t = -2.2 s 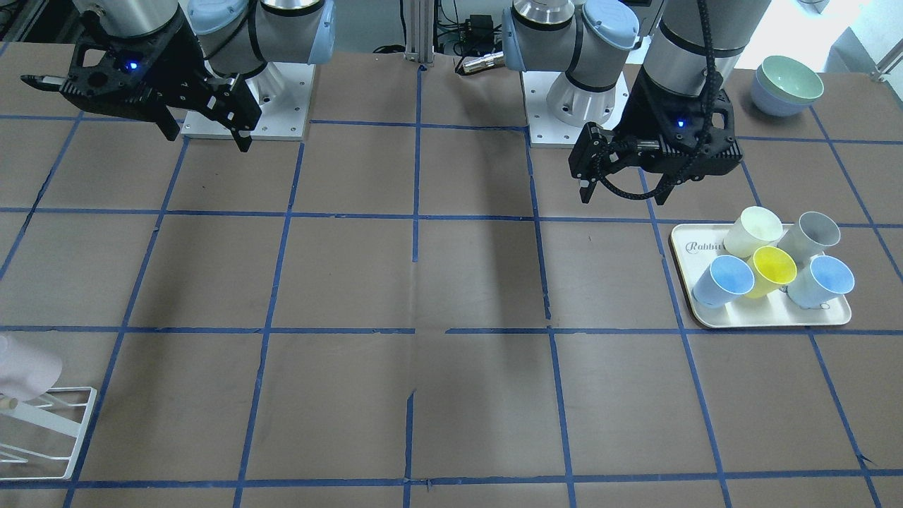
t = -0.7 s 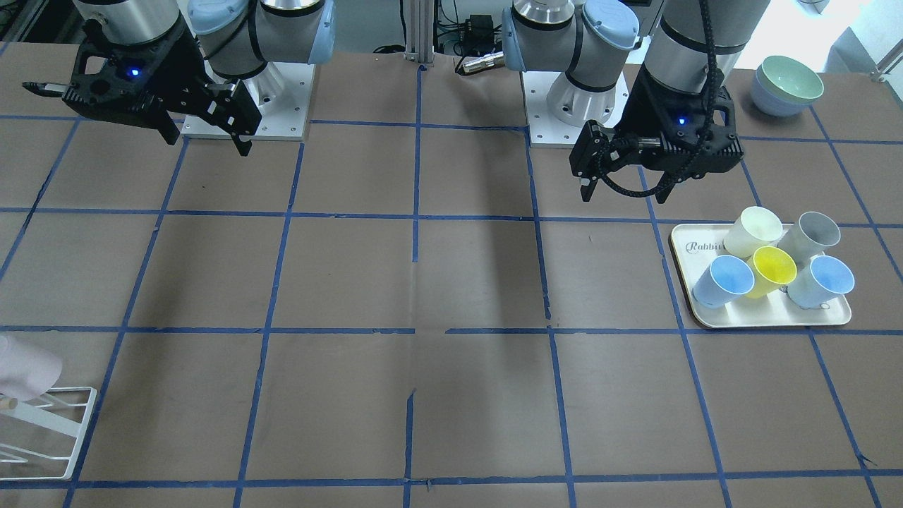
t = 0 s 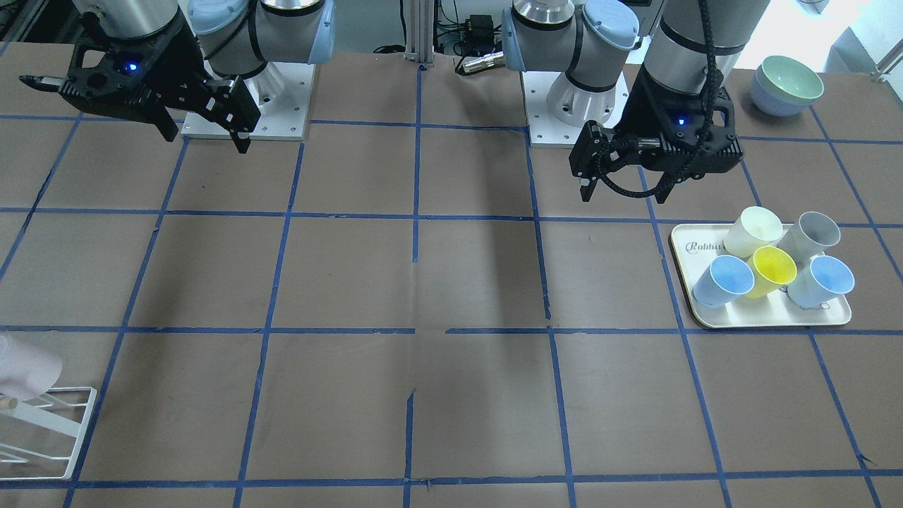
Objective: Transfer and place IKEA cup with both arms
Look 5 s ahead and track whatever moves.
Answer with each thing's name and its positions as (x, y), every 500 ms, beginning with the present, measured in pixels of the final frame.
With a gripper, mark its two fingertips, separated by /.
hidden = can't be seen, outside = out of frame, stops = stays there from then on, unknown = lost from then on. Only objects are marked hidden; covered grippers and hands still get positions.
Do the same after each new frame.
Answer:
robot's right gripper: (240, 149)/(174, 137) (237, 149)/(170, 138) (236, 152)/(169, 142) (218, 156)/(152, 144) (166, 167)/(100, 154) (107, 204)/(35, 201) (59, 250)/outside (28, 278)/outside (24, 310)/outside (30, 333)/outside (33, 341)/outside

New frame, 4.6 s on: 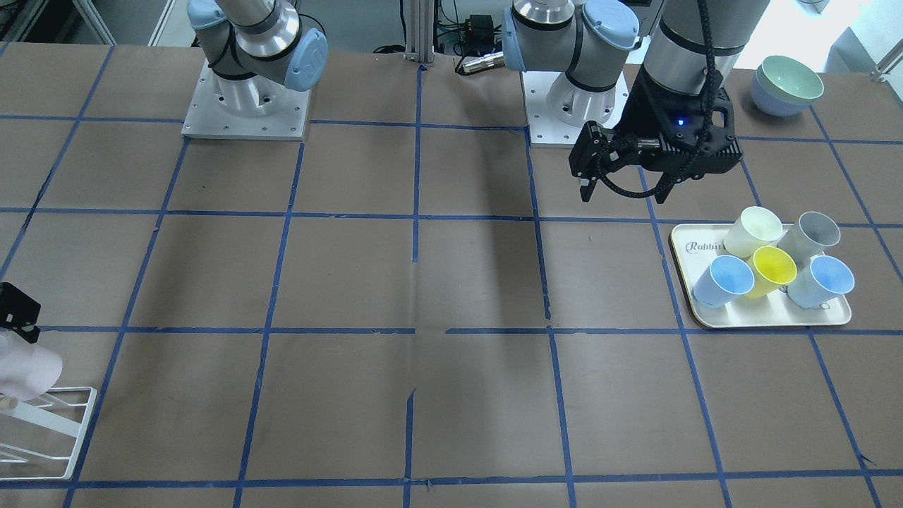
pale pink cup: (23, 367) (23, 367) (23, 367) (23, 367) (25, 367) (26, 367) (27, 367) (20, 366) (6, 359) (2, 347) (60, 326)
robot's left gripper: (654, 200)/(587, 198) (654, 200)/(587, 198) (654, 200)/(587, 198) (654, 200)/(587, 198) (654, 200)/(587, 198) (654, 200)/(587, 198) (654, 200)/(587, 198) (654, 200)/(587, 198) (654, 200)/(586, 198) (651, 201)/(584, 197) (637, 208)/(577, 199)
robot's right gripper: (30, 336)/outside (33, 341)/outside (39, 343)/outside (39, 347)/outside (39, 349)/outside (37, 349)/outside (34, 349)/outside (26, 349)/outside outside outside outside

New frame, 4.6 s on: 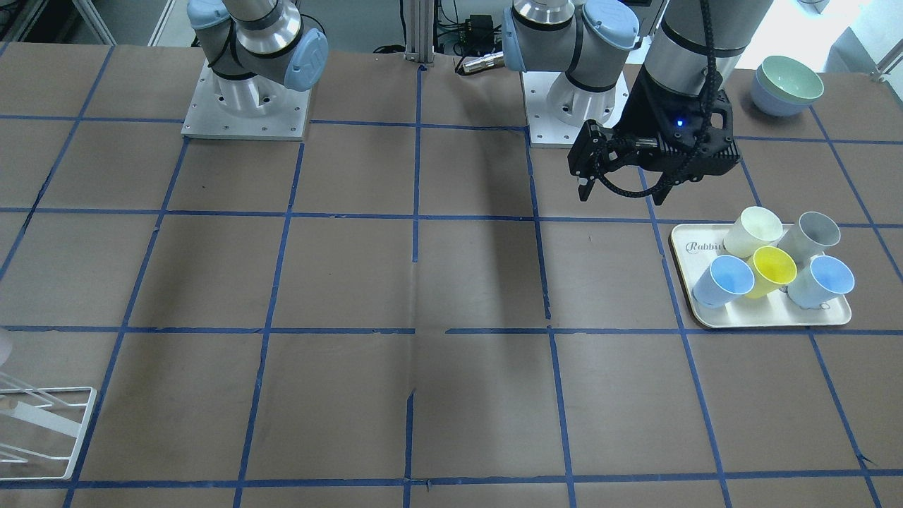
pale pink cup: (1, 344) (74, 322) (146, 299) (252, 256) (381, 197) (397, 190) (413, 183) (429, 175) (439, 169) (443, 166) (447, 163)
robot's left gripper: (648, 202)/(582, 197) (633, 209)/(575, 199) (589, 205)/(543, 186) (534, 198)/(502, 169) (515, 187)/(491, 145) (502, 177)/(482, 123) (486, 170)/(468, 112) (462, 160)/(440, 101) (449, 151)/(438, 123) (447, 142)/(446, 137) (449, 138)/(448, 135)
robot's right gripper: outside outside (111, 274)/(59, 291) (302, 217)/(264, 244) (375, 166)/(355, 200) (389, 153)/(386, 187) (394, 163)/(395, 191) (413, 156)/(412, 184) (422, 147)/(420, 177) (425, 143)/(423, 173) (415, 141)/(414, 180)

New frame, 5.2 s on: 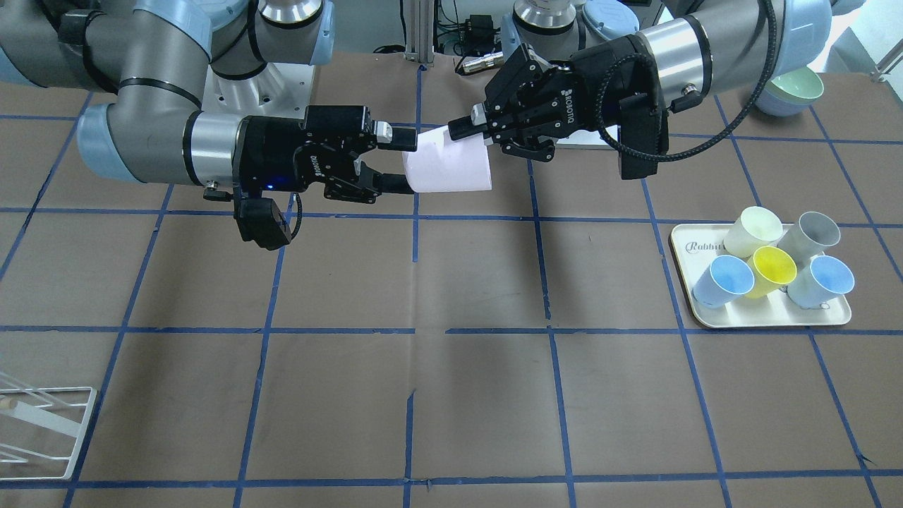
pale pink cup: (449, 162) (542, 191) (635, 219) (677, 224) (704, 223) (724, 223) (724, 227) (720, 232) (711, 236) stops
robot's left gripper: (450, 139)/(449, 136) (507, 187)/(505, 186) (610, 217)/(608, 216) (683, 204)/(680, 204) (710, 204)/(708, 204) (708, 215)/(706, 215) (711, 224)/(709, 224) (710, 227)/(706, 227) (723, 226)/(696, 225) (742, 211)/(692, 207) (725, 195)/(668, 192)
robot's right gripper: (410, 144)/(410, 183) (321, 187)/(332, 221) (281, 217)/(262, 226) (250, 193)/(203, 186) (254, 165)/(189, 152) (246, 152)/(180, 138) (231, 155)/(167, 142) (230, 153)/(167, 140) (230, 151)/(167, 138) stops

